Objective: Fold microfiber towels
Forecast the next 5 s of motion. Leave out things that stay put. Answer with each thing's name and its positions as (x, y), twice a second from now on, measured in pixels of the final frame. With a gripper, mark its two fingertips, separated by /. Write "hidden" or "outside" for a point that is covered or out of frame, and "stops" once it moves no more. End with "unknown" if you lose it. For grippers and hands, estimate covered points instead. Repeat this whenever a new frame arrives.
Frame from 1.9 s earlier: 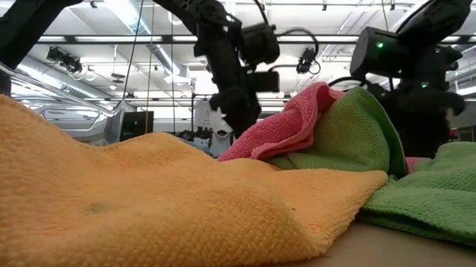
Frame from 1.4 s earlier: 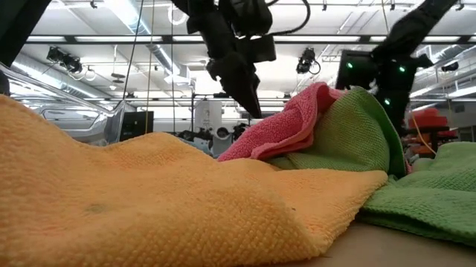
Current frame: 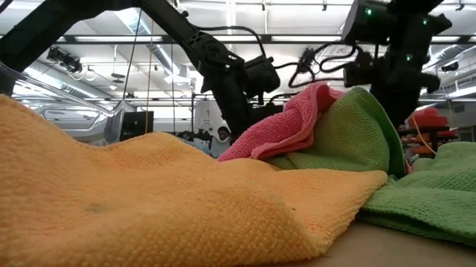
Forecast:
green microfiber towel: (390, 168) (390, 168) (389, 169) (378, 155) (374, 150) stops
robot's left gripper: (264, 174)/(264, 175) (256, 174)/(256, 175) (249, 159)/(249, 160) (250, 150)/(250, 151) (255, 147)/(254, 148) (261, 151)/(261, 152) (259, 171)/(259, 172) (259, 173)/(259, 173) (262, 167)/(262, 170) (246, 161)/(246, 162) (249, 156)/(249, 158)
robot's right gripper: (380, 147)/(376, 147) (370, 153)/(368, 154) (454, 130)/(435, 139) outside (384, 126)/(384, 126) (352, 166)/(353, 165) (392, 180)/(391, 180) (383, 157)/(382, 158) (331, 135)/(332, 136) (355, 142)/(355, 143) (349, 149)/(349, 150)

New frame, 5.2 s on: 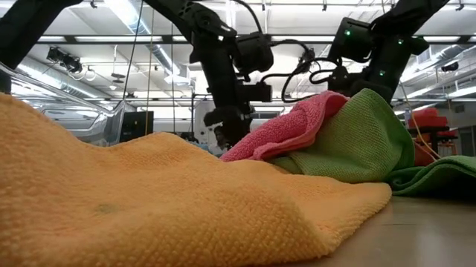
robot's left gripper: (249, 153)/(247, 155) (257, 147)/(257, 149) (262, 149)/(261, 150) (259, 150)/(258, 152) (256, 152)/(254, 153) (256, 152)/(254, 153) (255, 152)/(254, 154) (255, 152)/(253, 154) (254, 153)/(253, 154) (254, 153)/(253, 154) (246, 156)/(244, 157)
robot's right gripper: (351, 150)/(351, 150) (347, 148)/(347, 149) (391, 160)/(393, 160) (385, 160)/(390, 160) (387, 165)/(392, 165) (390, 173)/(396, 173) (397, 176)/(402, 176) (392, 175)/(394, 175) (391, 175)/(393, 175) (390, 175)/(390, 175) (391, 160)/(391, 160)

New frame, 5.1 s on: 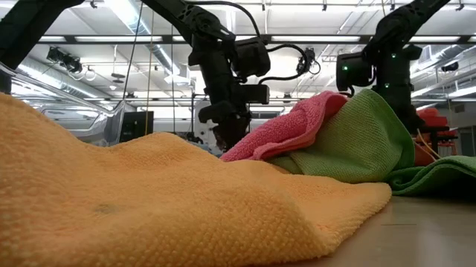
robot's left gripper: (245, 156)/(243, 157) (243, 157)/(241, 158) (267, 148)/(267, 150) (257, 174)/(257, 176) (247, 172)/(246, 174) (241, 161)/(239, 164) (184, 165)/(182, 166) (223, 154)/(220, 156) (245, 159)/(231, 167) (247, 166)/(233, 172) (250, 170)/(236, 176)
robot's right gripper: (398, 160)/(398, 160) (409, 160)/(409, 160) (418, 152)/(423, 152) (368, 155)/(372, 155) (349, 156)/(350, 157) (345, 145)/(346, 146) (342, 140)/(343, 141) (335, 136)/(336, 137) (325, 130)/(326, 131) (323, 128)/(324, 130) (321, 126)/(322, 128)

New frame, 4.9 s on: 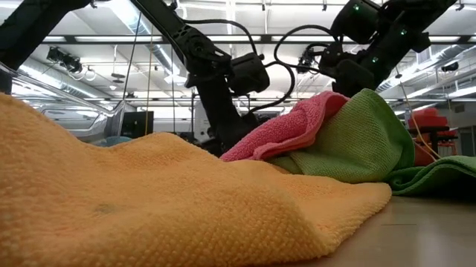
pink microfiber towel: hidden hidden hidden hidden (257, 156) (234, 151) (240, 151) (245, 151) (255, 149) hidden hidden
robot's left gripper: (249, 169)/(235, 176) (237, 183)/(236, 184) (221, 170)/(220, 170) (212, 164)/(212, 164) (206, 148)/(206, 148) (189, 136)/(188, 136) (199, 135)/(197, 136) (199, 135)/(198, 135) (218, 132)/(217, 132) (238, 140)/(237, 140) (257, 146)/(256, 146)
robot's right gripper: (321, 127)/(322, 128) (322, 124)/(323, 127) (324, 131)/(325, 132) (326, 146)/(327, 147) (303, 160)/(305, 161) (255, 165)/(257, 165) (285, 160)/(286, 160) (331, 162)/(330, 161) (337, 179)/(336, 177) (331, 179)/(330, 177) (328, 180)/(326, 178)

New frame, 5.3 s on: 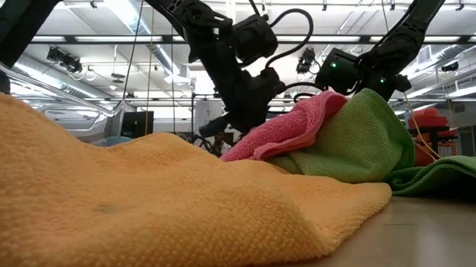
robot's left gripper: (266, 147)/(265, 147) (258, 164)/(258, 164) (266, 159)/(260, 163) (256, 147)/(245, 154) (236, 155)/(223, 160) (239, 155)/(217, 161) (214, 159)/(208, 160) (199, 158)/(199, 158) (192, 151)/(190, 152) (233, 143)/(217, 154) (244, 162)/(222, 175)
robot's right gripper: (328, 180)/(327, 179) (329, 181)/(328, 179) (329, 181)/(328, 179) (333, 168)/(332, 167) (328, 137)/(328, 138) (326, 133)/(326, 133) (336, 142)/(337, 142) (345, 137)/(345, 137) (340, 124)/(340, 124) (333, 120)/(334, 120) (331, 118)/(332, 118)

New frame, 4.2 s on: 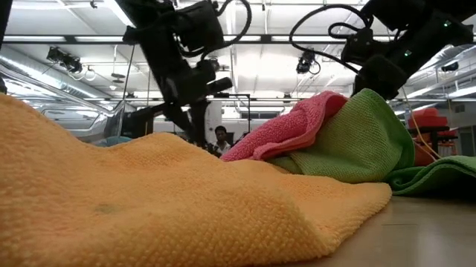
pink microfiber towel: hidden hidden hidden hidden hidden (249, 163) (225, 153) (226, 153) (232, 152) (243, 155) (252, 161)
robot's left gripper: (207, 144)/(203, 145) (235, 158)/(211, 171) (241, 165)/(221, 176) (250, 172)/(231, 184) (242, 180)/(237, 182) (209, 168)/(209, 168) (181, 138)/(180, 138) (188, 140)/(187, 140) (203, 147)/(202, 147) (233, 149)/(232, 149) (250, 166)/(249, 167)
robot's right gripper: (336, 121)/(336, 121) (332, 118)/(332, 119) (331, 117)/(331, 118) (329, 116)/(330, 116) (329, 121)/(330, 122) (326, 120)/(327, 121) (315, 129)/(316, 129) stops

